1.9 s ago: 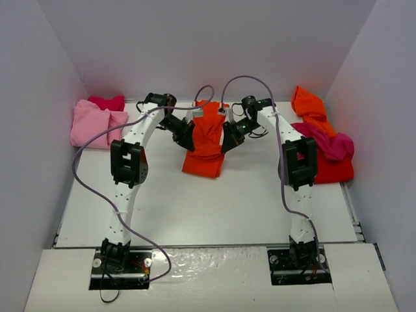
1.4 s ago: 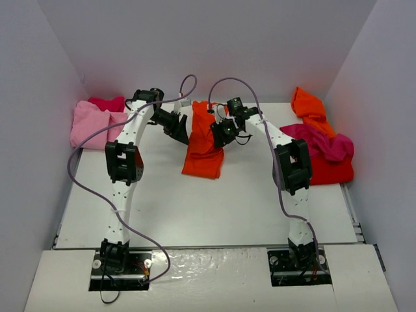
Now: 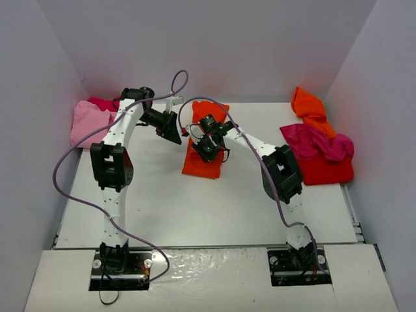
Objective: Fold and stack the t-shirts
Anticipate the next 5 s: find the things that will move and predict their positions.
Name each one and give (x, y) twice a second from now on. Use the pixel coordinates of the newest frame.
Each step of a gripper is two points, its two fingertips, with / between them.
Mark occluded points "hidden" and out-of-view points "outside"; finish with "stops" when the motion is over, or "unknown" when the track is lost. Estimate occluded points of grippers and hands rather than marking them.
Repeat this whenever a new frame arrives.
orange t-shirt: (206, 139) (206, 138) (207, 134) (207, 133) (207, 133) (207, 133) (206, 133) (204, 135) (200, 141) (199, 146) (200, 148)
robot's left gripper: (182, 144)/(182, 144) (178, 143)/(179, 143) (178, 142)/(180, 144) (184, 157)/(187, 159) (184, 169)/(188, 170) (179, 167)/(184, 167) (180, 165)/(185, 165) (184, 167)/(185, 166) (184, 173)/(184, 173) (184, 172)/(185, 173) (186, 168)/(187, 168)
robot's right gripper: (203, 162)/(204, 161) (203, 146)/(204, 145) (207, 126)/(212, 119) (226, 125)/(237, 118) (226, 156)/(234, 153) (217, 167)/(224, 167) (209, 171)/(215, 170) (209, 172)/(210, 172) (216, 174)/(217, 174) (219, 168)/(220, 167) (211, 159)/(212, 159)

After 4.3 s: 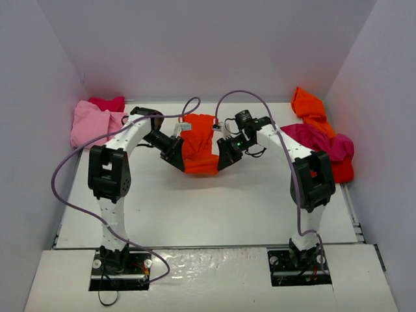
orange t-shirt: (199, 144) (199, 147) (197, 150) (191, 154) (188, 158) (187, 155) (185, 147) (185, 147) (185, 146) (186, 146) (191, 147)
robot's left gripper: (184, 170)/(184, 171) (185, 169)/(186, 170) (185, 171)/(185, 171) (176, 170)/(176, 171) (178, 161)/(178, 161) (183, 150)/(183, 149) (174, 138)/(175, 138) (170, 131)/(177, 128) (154, 135)/(164, 132) (164, 152)/(173, 148) (182, 151)/(189, 149)
robot's right gripper: (218, 169)/(219, 168) (216, 160)/(217, 160) (210, 165)/(210, 165) (201, 174)/(202, 174) (197, 162)/(198, 161) (202, 154)/(203, 154) (199, 140)/(200, 140) (197, 132)/(207, 133) (210, 134)/(222, 131) (216, 146)/(230, 140) (209, 151)/(221, 145)

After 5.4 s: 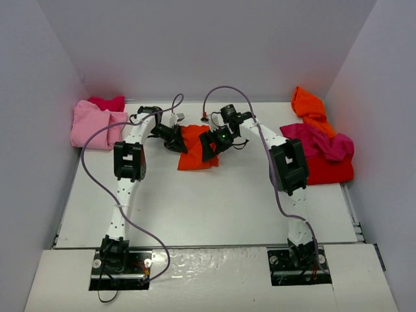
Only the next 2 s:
orange t-shirt: (198, 148) (117, 131) (93, 128) (91, 131) (90, 133)
robot's left gripper: (186, 154)/(187, 154) (98, 126)/(100, 126) (67, 135)/(82, 137) (86, 109)/(106, 111) (107, 153)/(126, 153)
robot's right gripper: (203, 161)/(215, 153) (204, 163)/(216, 154) (204, 162)/(216, 153) (217, 145)/(233, 131) (256, 150)/(277, 141)

